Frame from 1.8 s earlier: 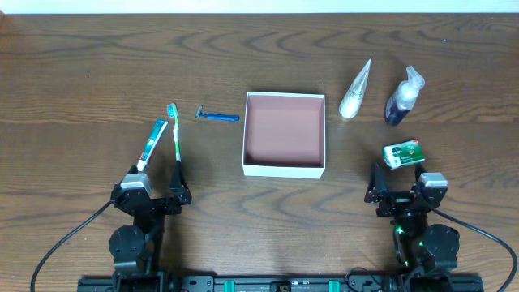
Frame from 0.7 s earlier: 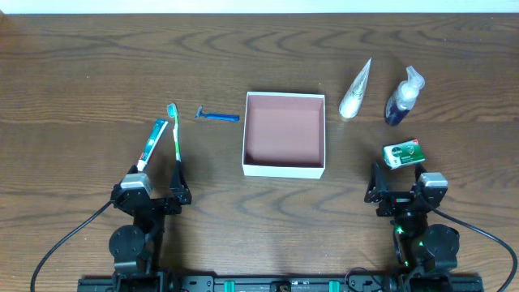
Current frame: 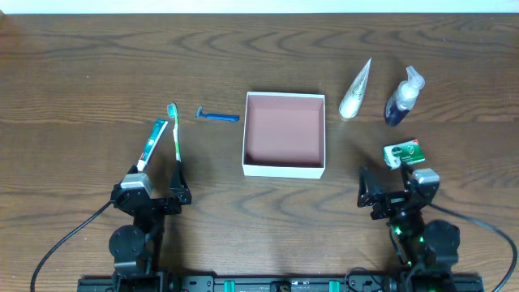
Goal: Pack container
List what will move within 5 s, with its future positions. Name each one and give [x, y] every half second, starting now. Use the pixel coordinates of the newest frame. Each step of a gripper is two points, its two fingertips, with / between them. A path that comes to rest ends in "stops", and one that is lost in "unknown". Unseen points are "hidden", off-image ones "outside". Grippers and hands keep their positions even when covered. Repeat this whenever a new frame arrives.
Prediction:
white tapered tube: [355, 92] [355, 92] [355, 92] [355, 92] [355, 92] [355, 91] [355, 91] [366, 78] [341, 79] [294, 97] [277, 104]
robot's right gripper: [362, 168]/[400, 164] [361, 115]/[403, 114] [342, 76]/[381, 78] [333, 83]/[372, 85] [344, 78]/[374, 83] [356, 80]/[365, 81] [364, 81]/[364, 81] [374, 73]/[374, 73] [358, 73]/[358, 73] [303, 93]/[303, 93] [272, 99]/[272, 99]

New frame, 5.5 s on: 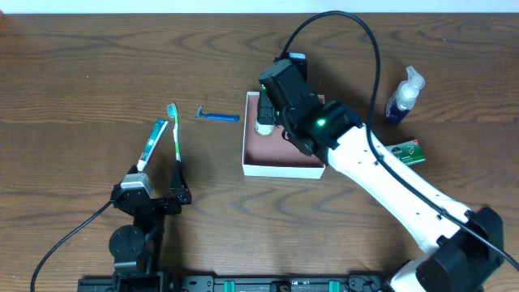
pump bottle with blue liquid: [403, 97] [403, 97] [403, 97] [403, 97] [403, 97] [403, 97] [401, 98] [400, 103] [394, 94] [350, 83] [283, 103]
robot's right gripper: [272, 97]/[272, 97] [265, 95]/[270, 96] [248, 90]/[279, 93] [278, 59]/[323, 60] [389, 56]/[440, 63] [398, 71]/[442, 76] [400, 80]/[423, 82] [405, 84]/[412, 85] [405, 74]/[413, 75] [335, 56]/[343, 53] [279, 83]/[285, 79]

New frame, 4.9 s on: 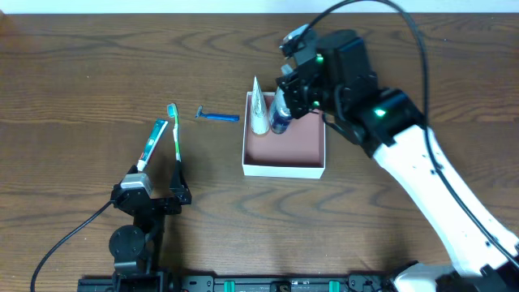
pump bottle with blue liquid: [282, 102] [283, 107] [281, 109] [280, 109] [283, 115] [285, 119] [285, 119] [285, 119] [284, 119] stops
robot's right gripper: [279, 81]/[286, 77] [276, 86]/[283, 83] [272, 89]/[278, 86] [267, 89]/[278, 83] [263, 89]/[281, 80] [262, 87]/[285, 76] [312, 90]/[318, 89] [311, 111]/[318, 111] [306, 120]/[313, 120] [293, 119]/[299, 118] [292, 120]/[297, 120]

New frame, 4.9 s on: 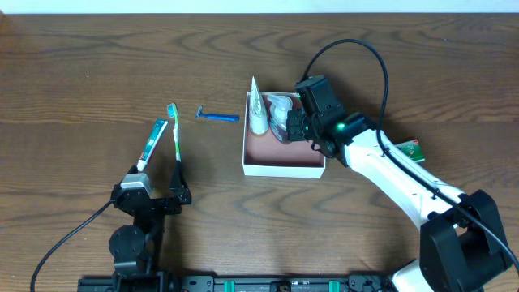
robot's right gripper: [293, 120]/[298, 120] [285, 123]/[290, 124] [283, 122]/[288, 123] [270, 127]/[275, 128] [271, 132]/[284, 132] [296, 119]/[302, 118] [300, 116]/[302, 115] [295, 116]/[296, 116] [289, 118]/[290, 118] [286, 115]/[298, 116] [309, 102]/[343, 106]

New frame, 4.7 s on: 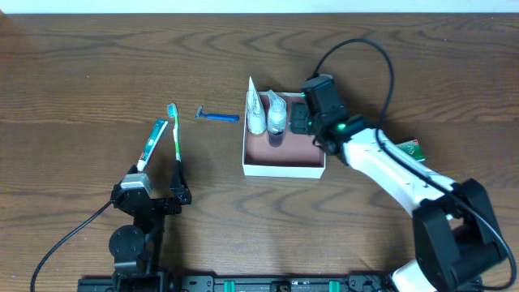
green and white soap box: [404, 154] [404, 154] [404, 154] [404, 154] [404, 154] [404, 154] [401, 153] [395, 144] [385, 128] [340, 104] [313, 100]
robot's right gripper: [293, 111]/[316, 113] [344, 107]/[387, 109] [390, 133]/[437, 134] [392, 146]/[431, 145] [382, 150]/[421, 148] [385, 152]/[424, 152] [380, 152]/[417, 153] [376, 151]/[408, 152] [367, 120]/[397, 123] [318, 93]/[345, 96] [292, 96]/[321, 102]

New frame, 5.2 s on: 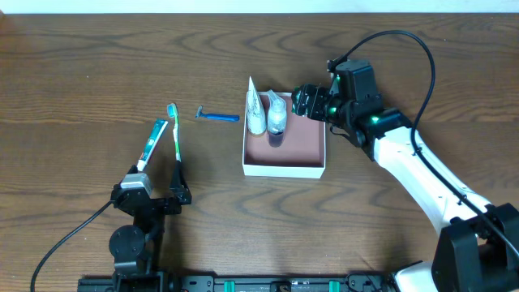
green and white soap box: [310, 101] [306, 106] hidden [302, 124] stops
robot's left gripper: [137, 167]/[177, 163] [137, 167]/[177, 163] [137, 167]/[177, 163] [137, 167]/[177, 163] [137, 167]/[177, 163] [137, 167]/[177, 163] [136, 166]/[176, 162] [131, 166]/[171, 157] [119, 136]/[165, 129] [112, 128]/[154, 124] [120, 138]/[160, 136]
robot's right gripper: [294, 94]/[323, 101] [289, 99]/[317, 106] [286, 99]/[318, 106] [286, 95]/[319, 101] [295, 70]/[329, 75] [374, 51]/[408, 68] [415, 66]/[447, 90] stops

